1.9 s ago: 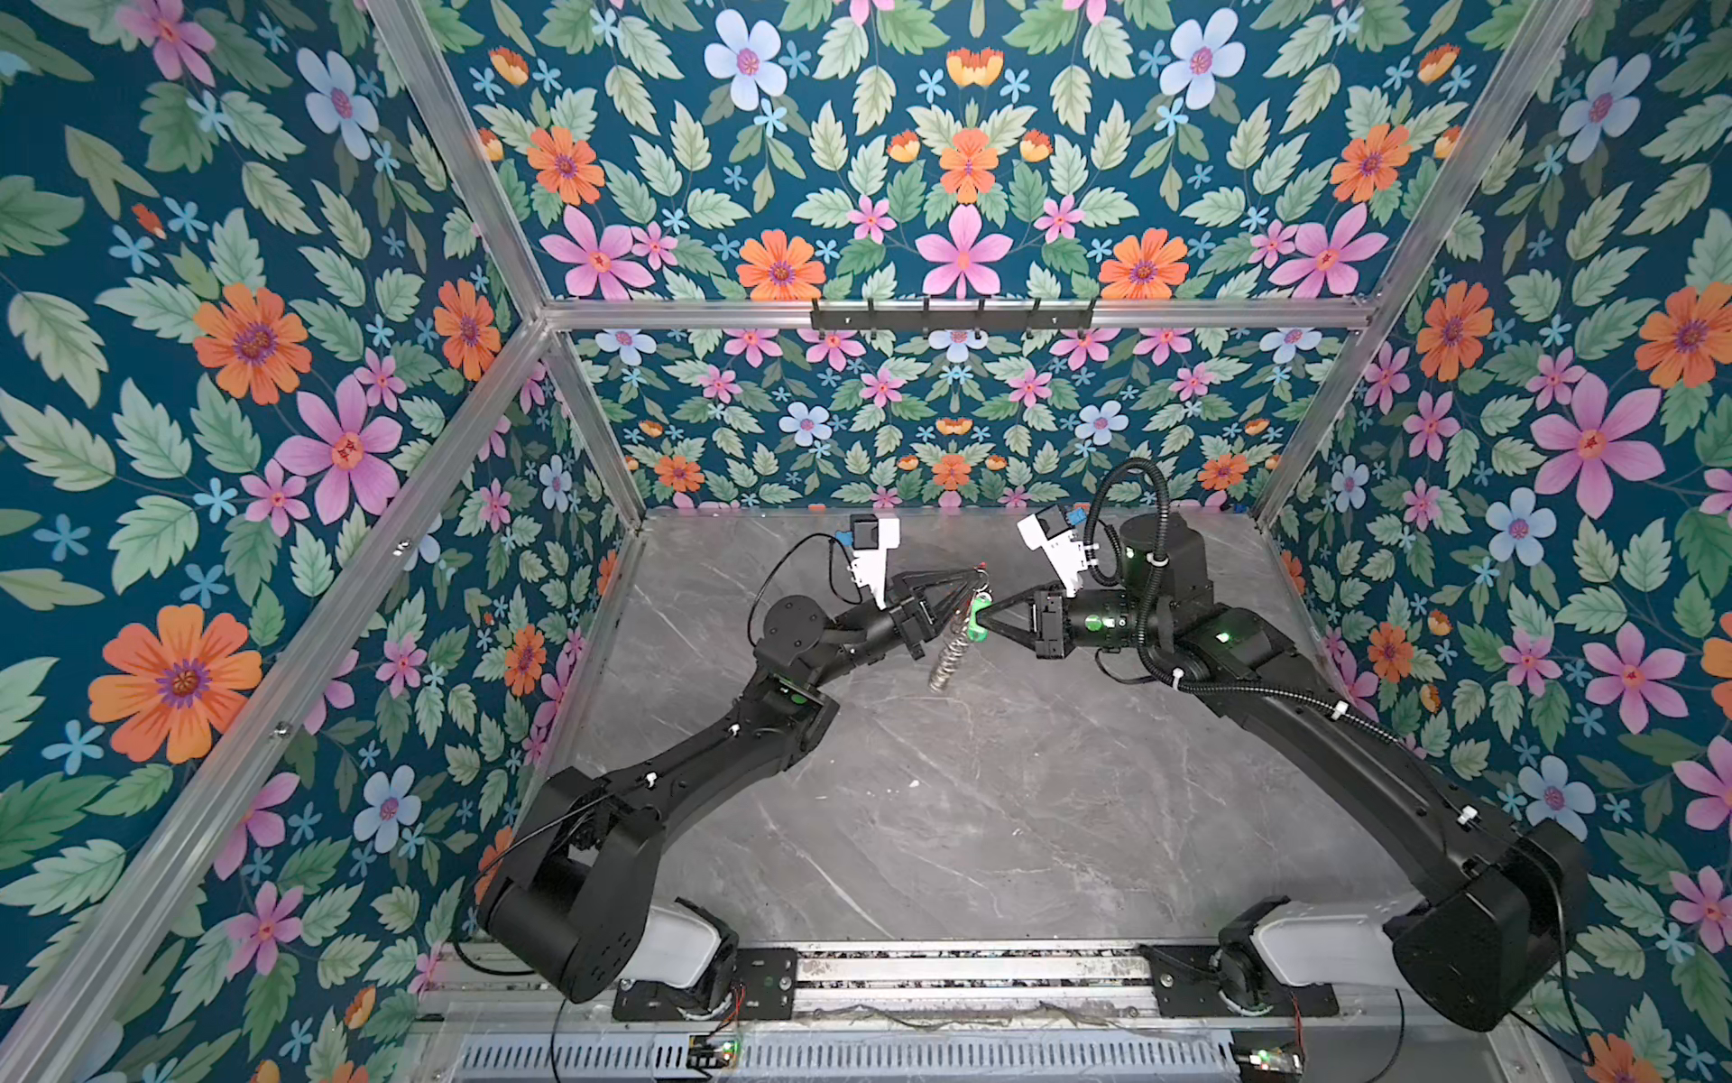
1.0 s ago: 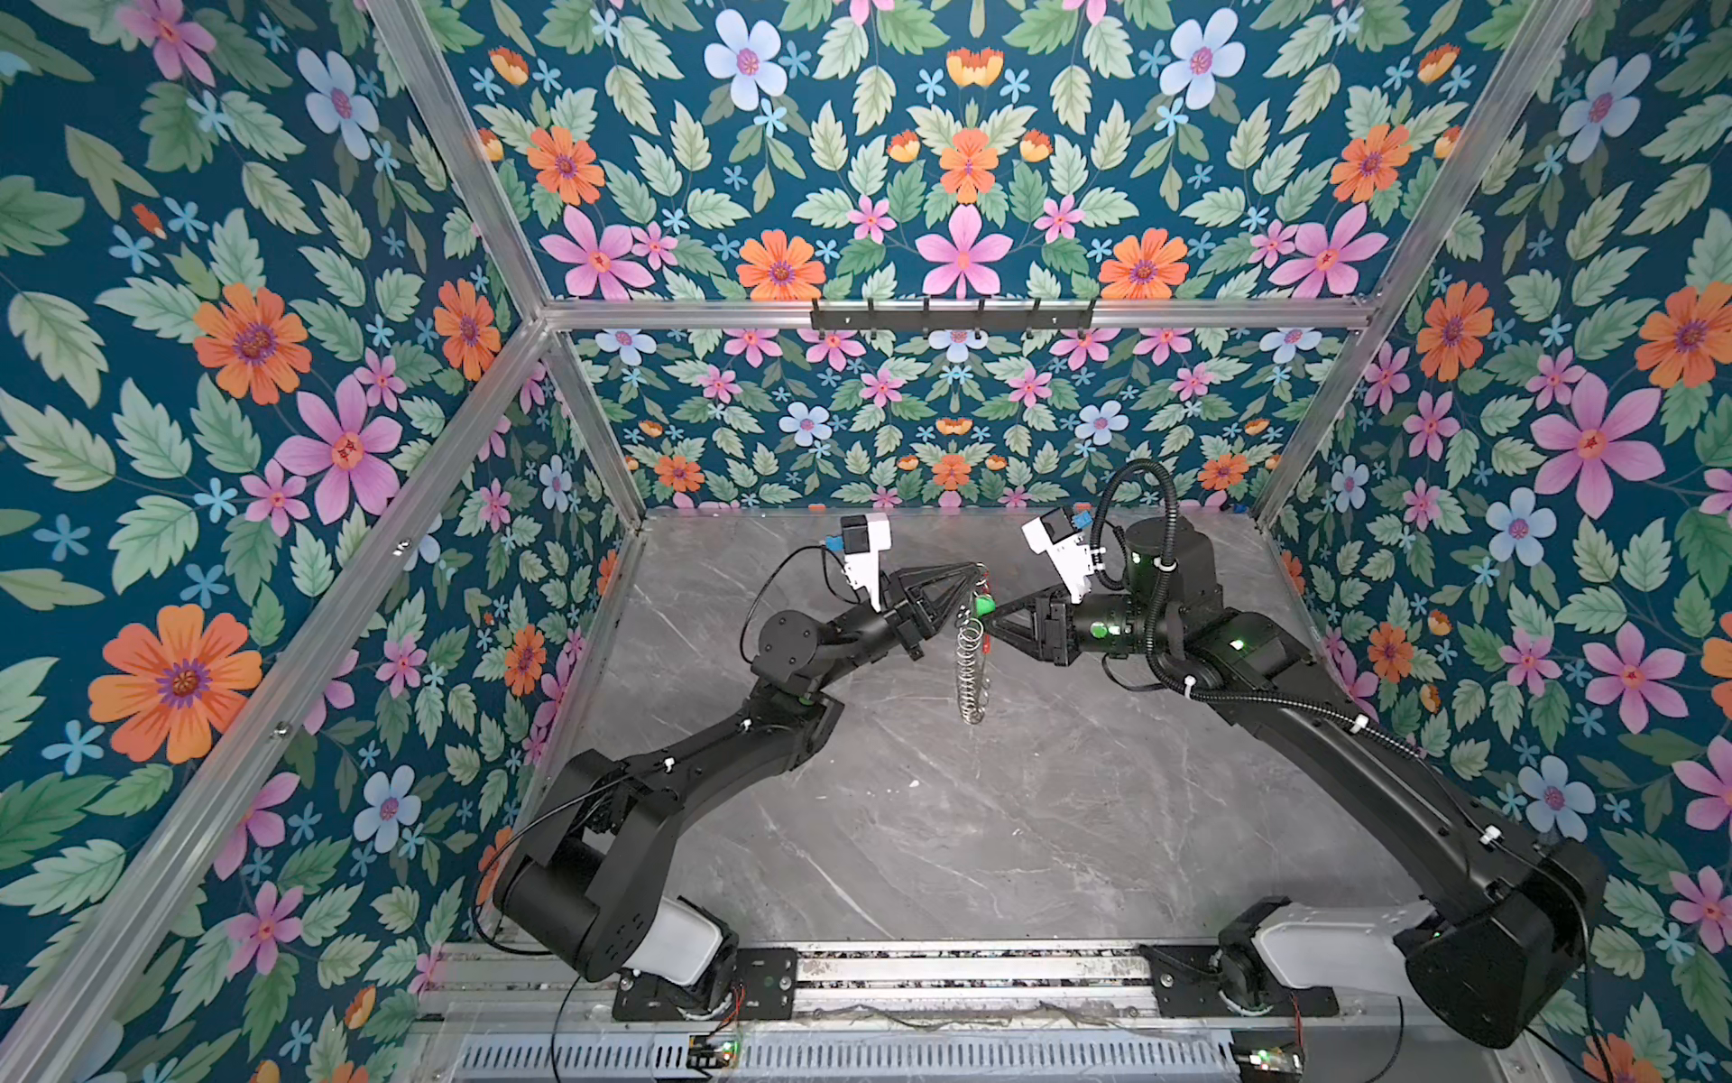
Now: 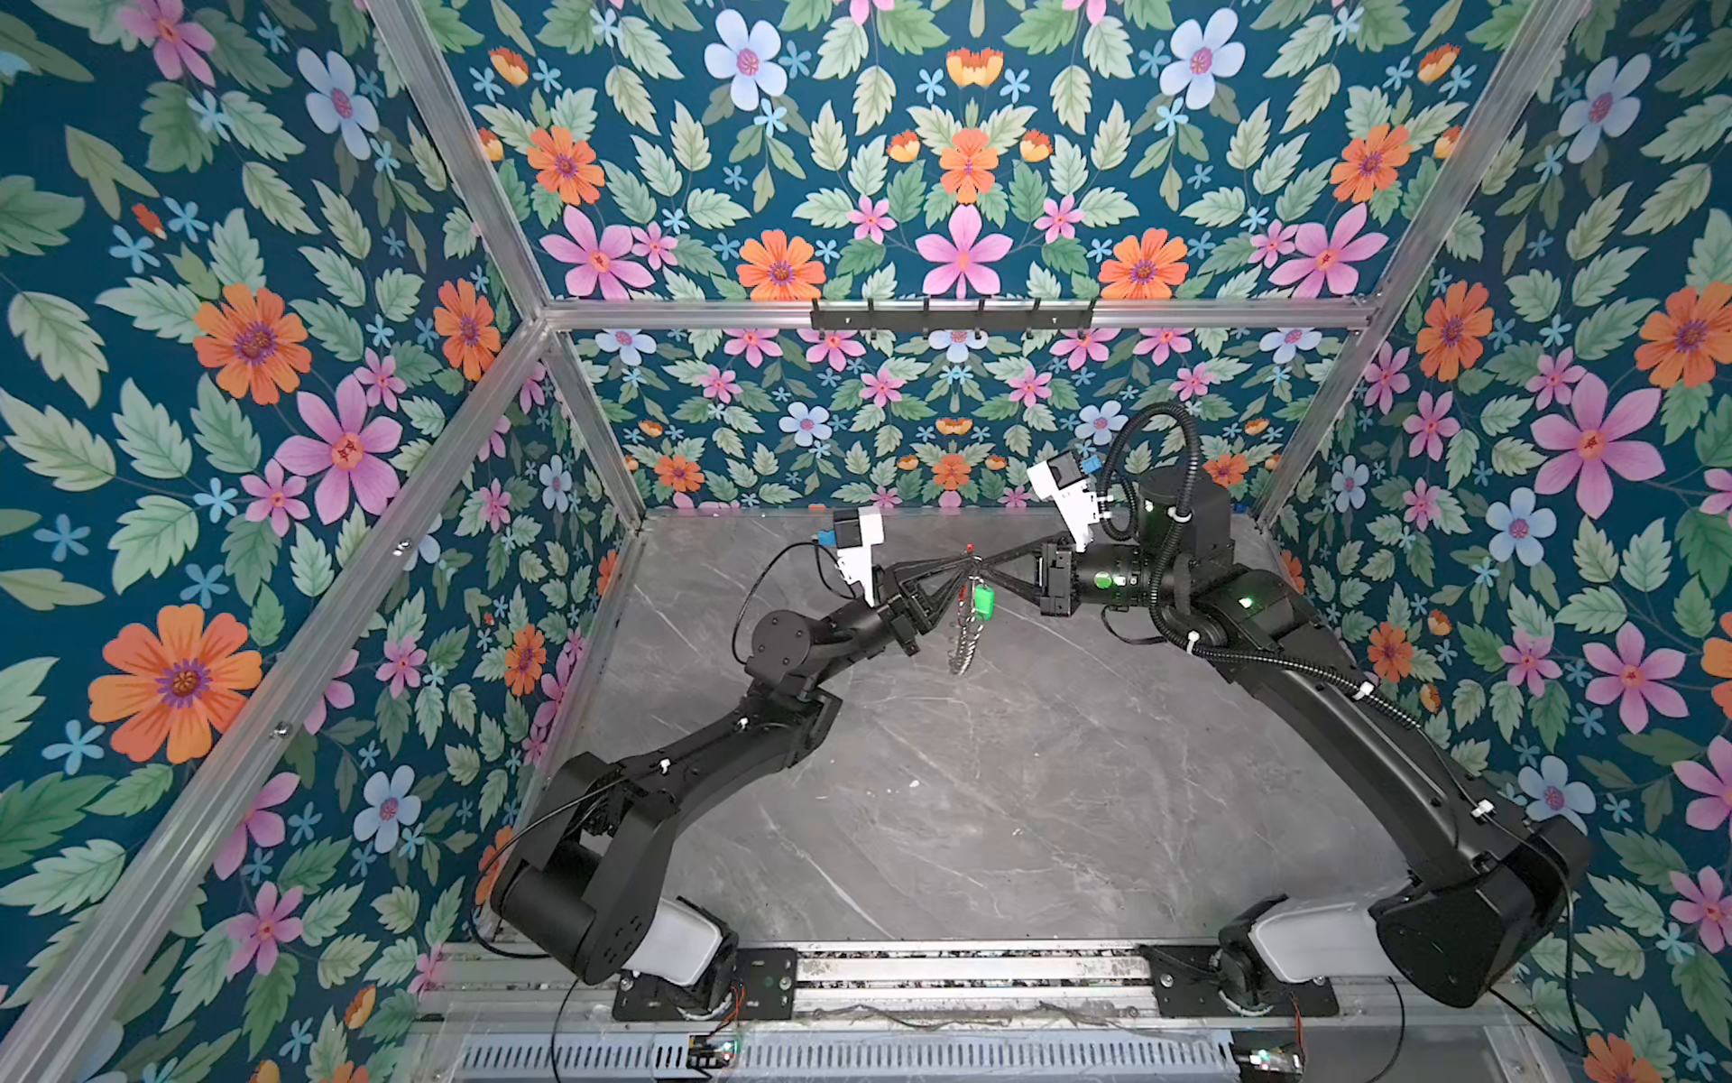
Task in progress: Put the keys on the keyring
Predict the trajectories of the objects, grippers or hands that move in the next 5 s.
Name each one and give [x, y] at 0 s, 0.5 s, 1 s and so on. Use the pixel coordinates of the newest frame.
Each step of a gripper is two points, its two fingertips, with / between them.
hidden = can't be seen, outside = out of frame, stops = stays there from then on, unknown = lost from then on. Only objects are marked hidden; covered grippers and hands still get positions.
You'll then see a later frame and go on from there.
key with green tag: [982, 598] [988, 593] [993, 601] [991, 611] [986, 612] [985, 612] [974, 582] [968, 565] stops
robot's right gripper: [980, 567]/[980, 566] [985, 560]/[985, 560] [990, 572]/[990, 571] [986, 583]/[986, 583] [982, 582]/[983, 582] [981, 584]/[982, 583] [998, 601]/[1018, 584] [966, 582]/[984, 565] [956, 583]/[970, 569] [976, 575]/[977, 574] [984, 571]/[984, 570]

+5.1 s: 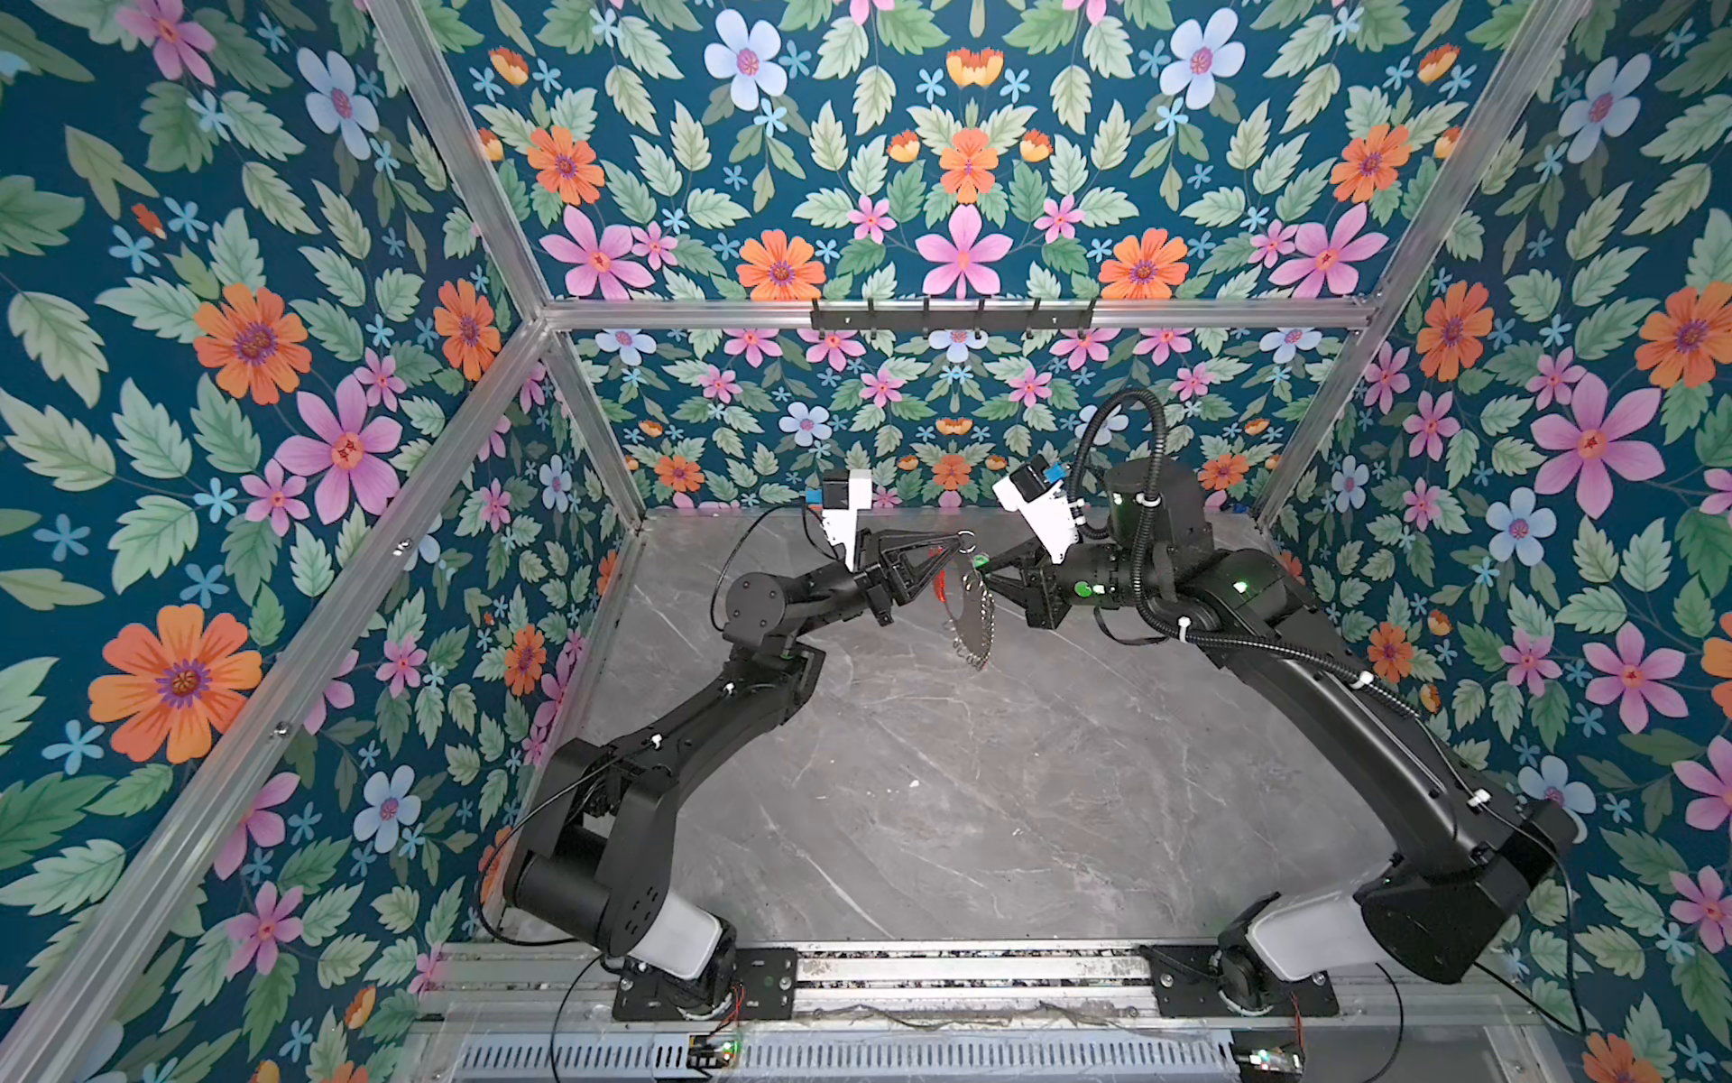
robot's right gripper: [976, 574]/[976, 573] [951, 570]/[951, 569] [945, 574]/[946, 573] [979, 599]/[1001, 581] [965, 586]/[989, 563] [955, 571]/[974, 553] [966, 563]/[967, 561] [983, 573]/[983, 572] [962, 571]/[962, 571] [986, 563]/[998, 550] [970, 536]/[980, 527]

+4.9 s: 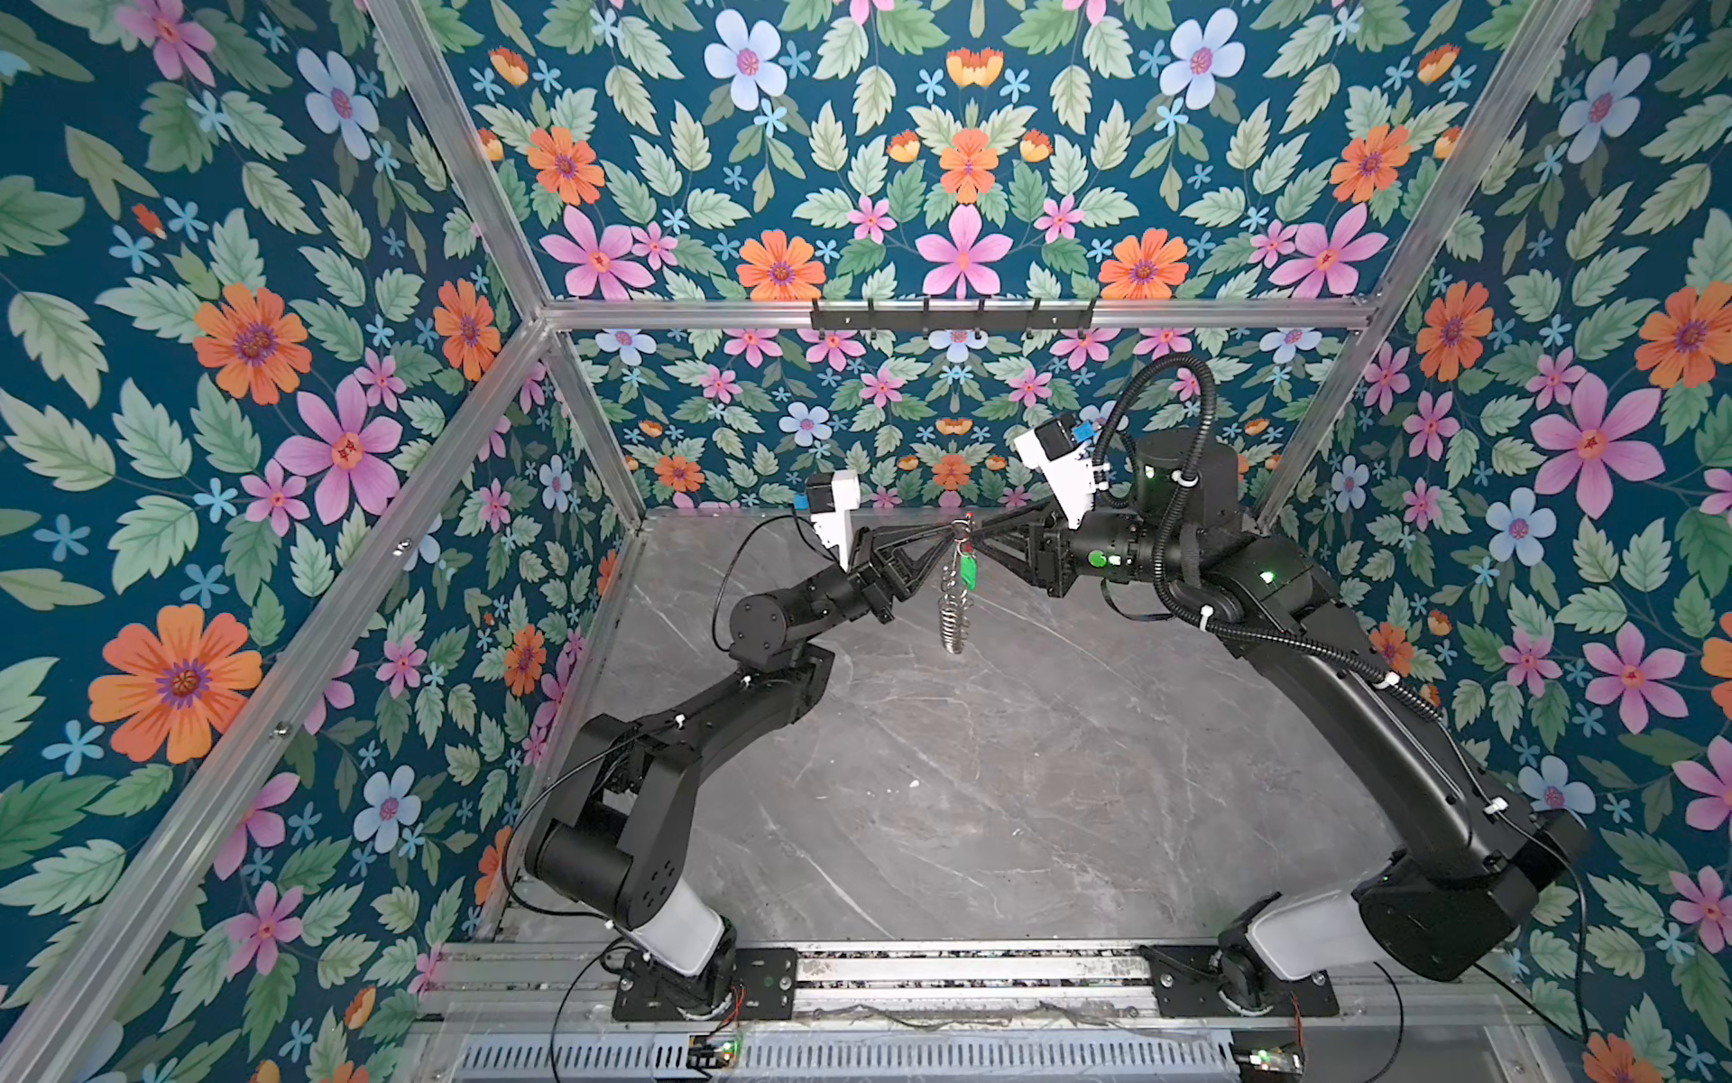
large metal keyring with red grip: [955, 588] [961, 594] [967, 601] [971, 608] [966, 614] [962, 616] [951, 624] [962, 614] [943, 622] [942, 630] [950, 609]
key with green tag: [969, 569] [968, 576] [967, 584] [966, 591] [966, 592] [966, 592] [960, 593] [965, 588] [949, 595] stops
robot's right gripper: [972, 538]/[982, 528] [963, 529]/[964, 528] [977, 539]/[977, 539] [972, 564]/[973, 563] [974, 567]/[974, 567] [968, 564]/[969, 563] stops

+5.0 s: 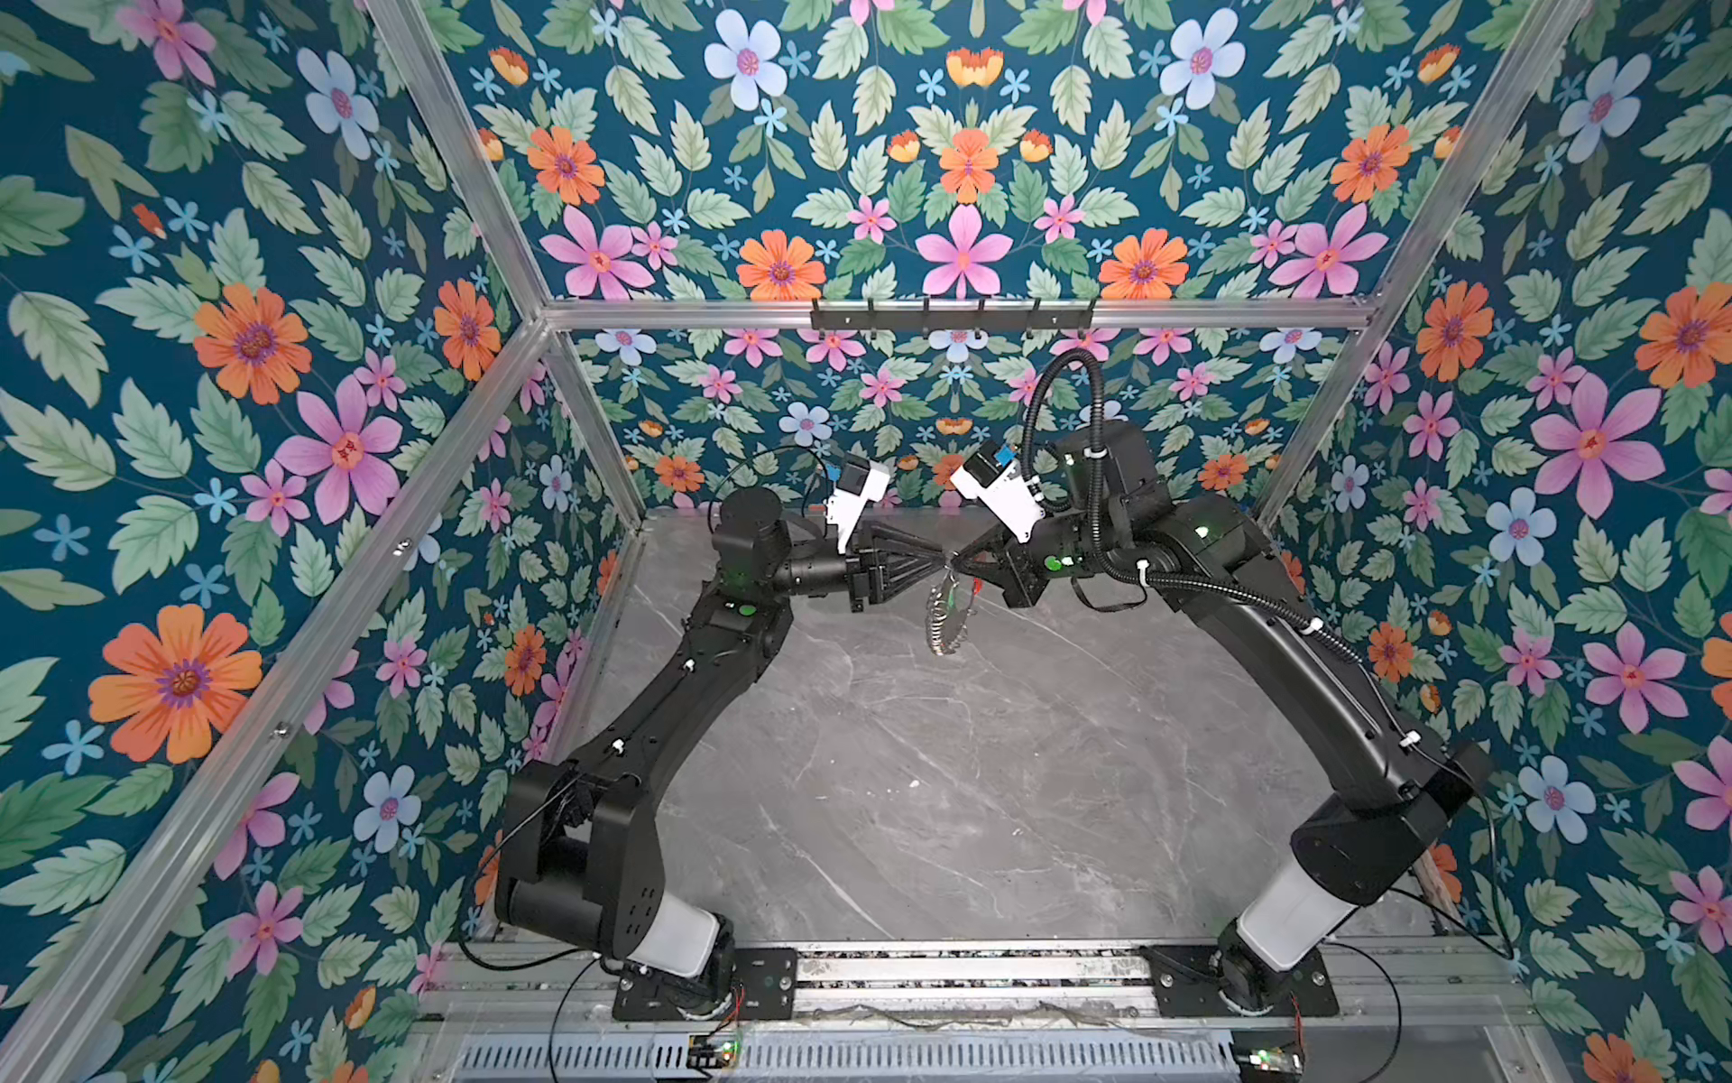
key with green tag: [947, 593] [947, 593] [952, 577] [954, 554] [950, 554] [947, 564] [951, 562] [955, 547] stops
robot's left gripper: [941, 551]/[944, 561] [947, 555]/[947, 555] [948, 549]/[948, 549] [938, 520]/[938, 520] stops
robot's right gripper: [955, 563]/[956, 563] [952, 560]/[952, 560] [959, 565]/[974, 549] [962, 565]/[979, 547] [952, 547]/[953, 546] [933, 557]/[934, 557] [950, 562]/[951, 561] [957, 577]/[982, 549] [950, 549]/[961, 537] [972, 545]/[973, 543] [970, 559]/[985, 544]

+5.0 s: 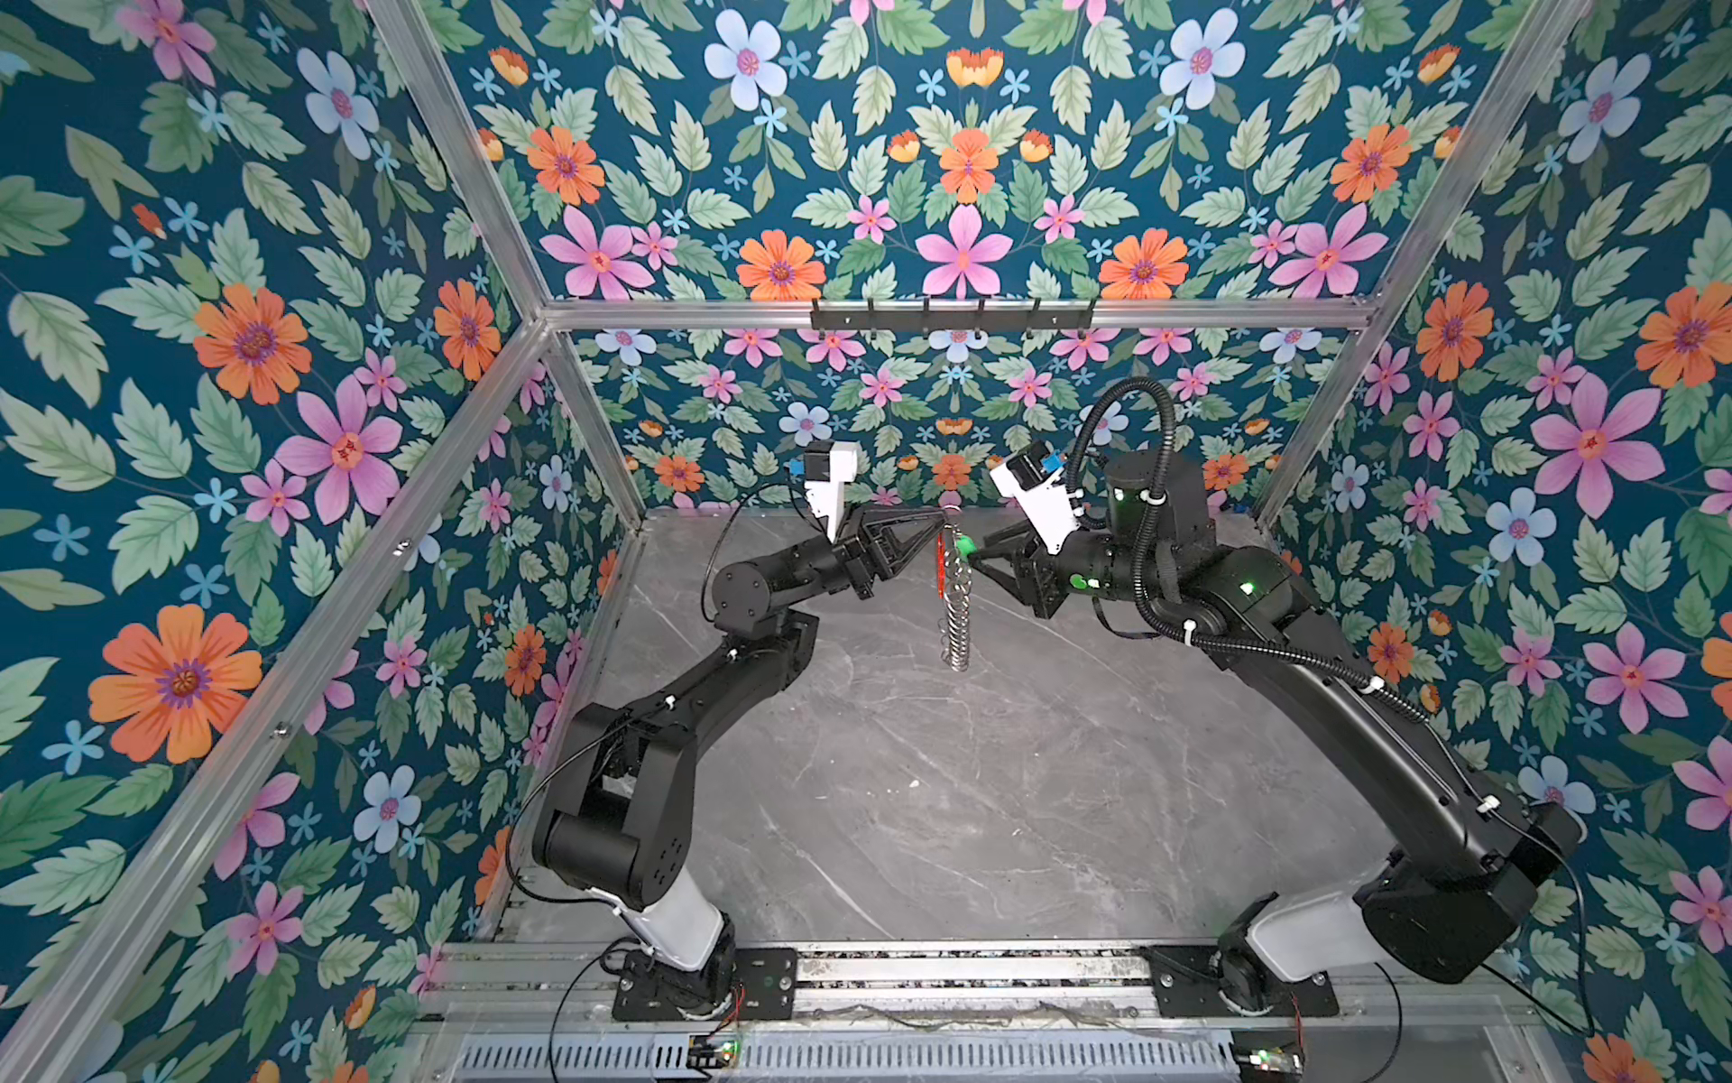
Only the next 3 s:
large metal keyring with red grip: [953, 596] [953, 590] [986, 622] [1019, 654] stops
key with green tag: [964, 544] [961, 569] [978, 615] [995, 662] [986, 674] stops
robot's left gripper: [945, 516]/[945, 516] [952, 537]/[952, 537] [1030, 585]/[1030, 585] [981, 656]/[983, 656] [856, 614]/[916, 623] [714, 666]/[779, 669] [691, 666]/[756, 661]
robot's right gripper: [971, 559]/[985, 544] [1021, 595]/[1055, 572] [1097, 621]/[1136, 614] [1079, 627]/[1120, 621] [1162, 647]/[1235, 661] [1155, 670]/[1224, 676] [1164, 664]/[1231, 675]

